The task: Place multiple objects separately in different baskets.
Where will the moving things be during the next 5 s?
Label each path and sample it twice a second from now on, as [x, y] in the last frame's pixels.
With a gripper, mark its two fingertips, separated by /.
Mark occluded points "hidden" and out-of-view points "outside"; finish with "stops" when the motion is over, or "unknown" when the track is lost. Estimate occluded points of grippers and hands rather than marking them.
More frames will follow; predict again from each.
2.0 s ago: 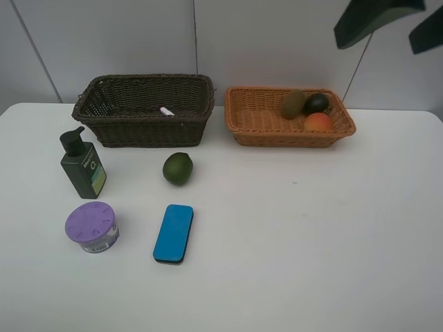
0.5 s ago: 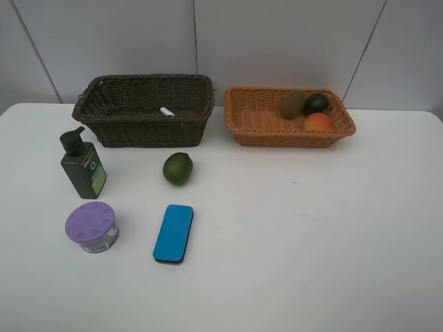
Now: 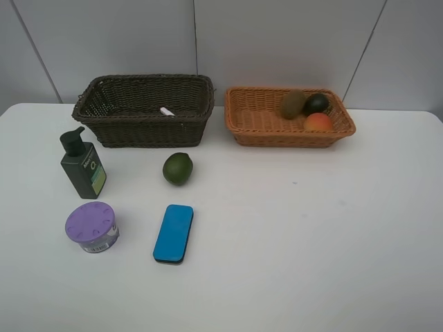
left gripper: outside outside outside outside outside outside outside [49, 211]/[3, 207] [57, 220]/[12, 216] [66, 229]/[21, 225] [80, 240]/[36, 234]

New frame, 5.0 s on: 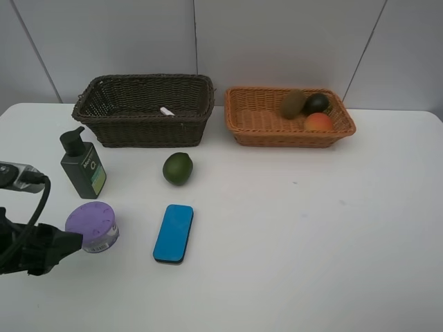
jar with purple lid: [92, 227] [92, 227] [92, 227] [92, 227] [92, 227] [93, 225] [93, 225] [94, 223] [97, 217] [99, 211] [102, 204]
left gripper: [82, 241]/[38, 235] [82, 245]/[37, 237] [81, 248]/[36, 239] [81, 252]/[37, 241] [80, 256]/[39, 243] [83, 249]/[45, 236] [86, 247]/[49, 232] [90, 246]/[53, 225] [95, 240]/[58, 216] [100, 232]/[63, 207] [106, 222]/[70, 196]

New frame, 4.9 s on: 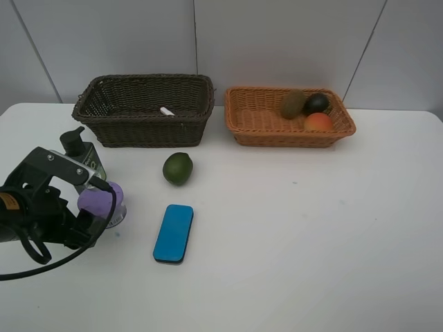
jar with purple lid: [102, 205] [105, 195] [112, 189] [116, 183] stops
left gripper: [104, 225]/[68, 199] [115, 211]/[80, 182] [117, 213]/[84, 181] [117, 216]/[84, 183] [113, 216]/[78, 187] [113, 210]/[75, 188] [113, 207]/[72, 194] [97, 184]/[53, 179] [78, 152]/[32, 155] [97, 139]/[54, 143] [84, 148]/[43, 153]

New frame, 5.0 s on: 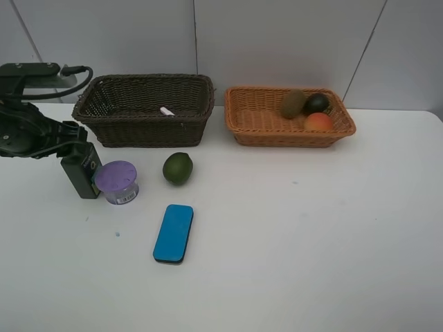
dark green pump bottle: [83, 165] [83, 165] [83, 165] [83, 165] [83, 165] [83, 165] [83, 165] [84, 164] [87, 162] [65, 110] [70, 45]
left gripper: [84, 148]/[43, 153] [82, 144]/[42, 149] [84, 135]/[46, 139] [85, 138]/[48, 143] [87, 148]/[51, 153] [88, 157]/[57, 161] [89, 158]/[62, 161] [92, 160]/[68, 161] [95, 158]/[72, 159] [76, 106]/[49, 106] [80, 41]/[55, 41]

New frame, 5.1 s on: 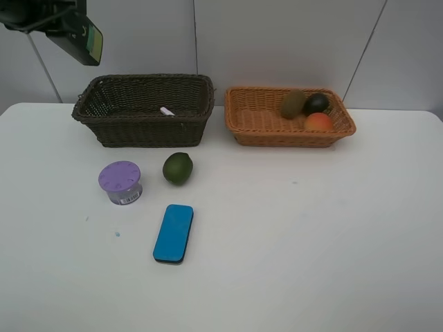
dark green pump bottle: [72, 34] [110, 73] [118, 94] [121, 97] stops
left gripper: [82, 31]/[57, 31] [115, 74]/[97, 75] [123, 97]/[105, 97] [127, 98]/[102, 100] [129, 86]/[97, 91] [133, 90]/[95, 92] [134, 135]/[94, 132] [130, 173]/[95, 166] [131, 187]/[100, 176] [136, 188]/[107, 175] [142, 190]/[113, 175]

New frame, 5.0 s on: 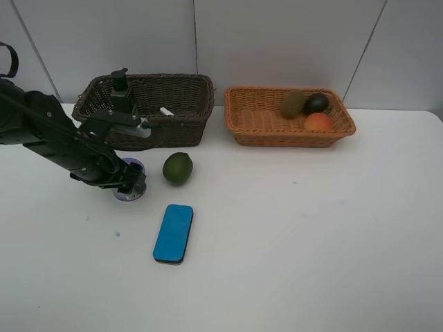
jar with purple lid: [127, 179] [126, 175] [126, 171] [122, 156] [123, 96] [142, 64] [165, 87] [169, 96] [158, 103] [145, 110] [146, 110]
left gripper: [142, 190]/[113, 175] [142, 183]/[114, 169] [142, 179]/[114, 166] [138, 164]/[107, 151] [140, 102]/[105, 93] [160, 66]/[126, 60] [180, 88]/[151, 82] [183, 97]/[155, 91] [185, 95]/[152, 89] stops

